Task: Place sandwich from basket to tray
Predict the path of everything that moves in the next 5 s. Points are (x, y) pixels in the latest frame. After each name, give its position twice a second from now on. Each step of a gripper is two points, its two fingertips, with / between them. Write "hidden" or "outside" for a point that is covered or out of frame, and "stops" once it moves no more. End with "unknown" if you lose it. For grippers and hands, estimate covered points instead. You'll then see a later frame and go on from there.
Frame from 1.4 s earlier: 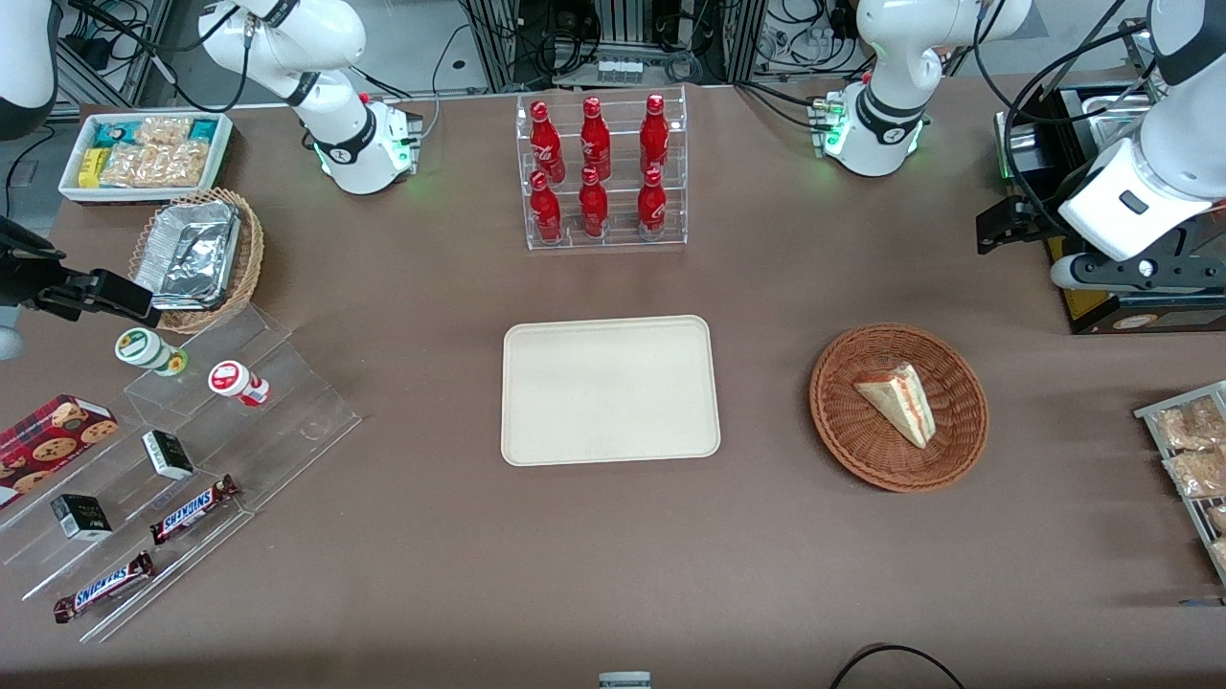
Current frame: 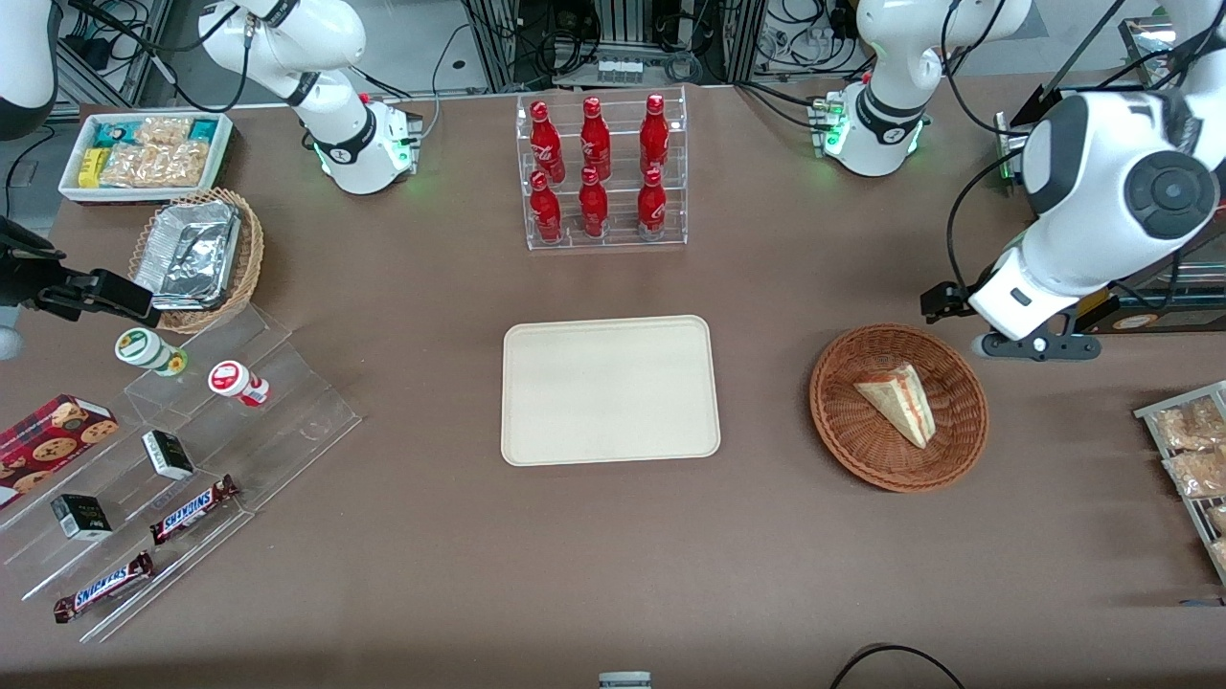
triangular sandwich: (898, 402) (898, 402) (898, 402) (898, 402) (898, 402) (898, 402) (900, 404) (892, 401) (831, 396) (735, 391) (653, 389)
gripper: (930, 318)/(995, 320) (911, 343)/(969, 339) (902, 374)/(944, 345) (885, 388)/(918, 351) (883, 397)/(918, 362) (880, 404)/(914, 369) (886, 397)/(902, 381) (900, 386)/(909, 380) (839, 373)/(848, 370) (727, 362)/(736, 360) (643, 360)/(652, 359)

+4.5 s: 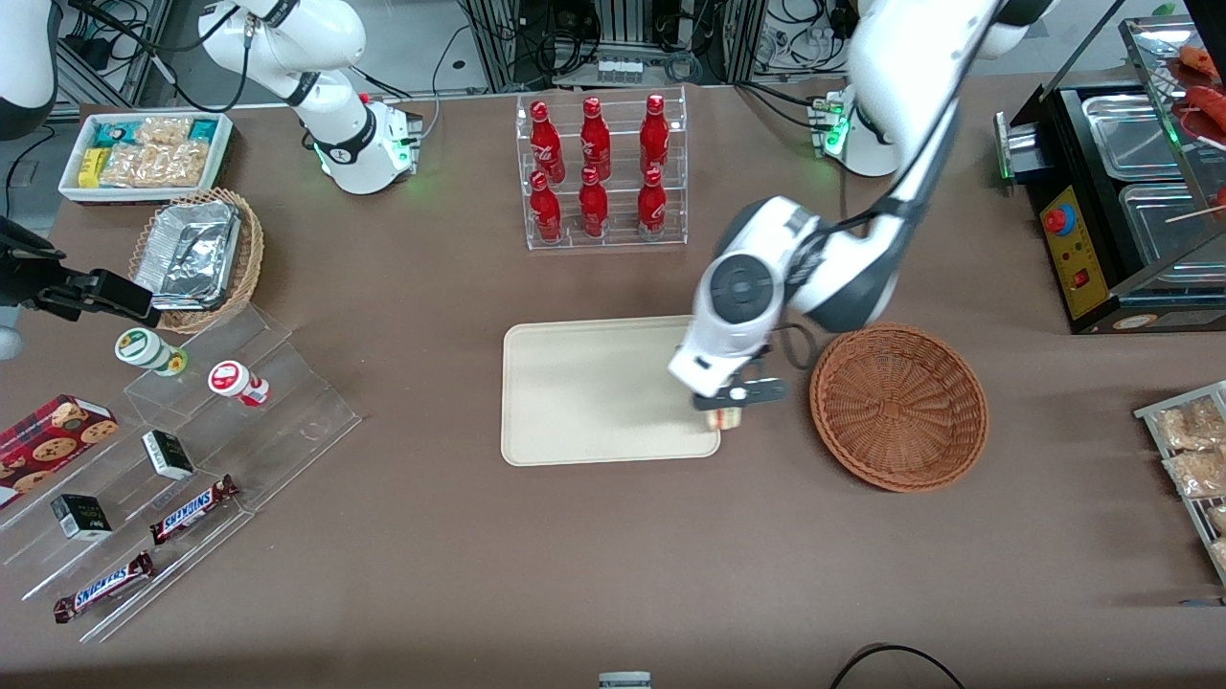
triangular sandwich: (722, 390) (648, 389) (621, 389) stops
gripper: (719, 362)/(728, 361) (639, 360)/(647, 359) (614, 365)/(622, 363) (613, 367)/(621, 365) (613, 369)/(621, 367) (591, 376)/(632, 365) (594, 368)/(649, 357) (696, 372)/(758, 373) (833, 358)/(898, 366) (921, 311)/(992, 325) (973, 271)/(1050, 282)

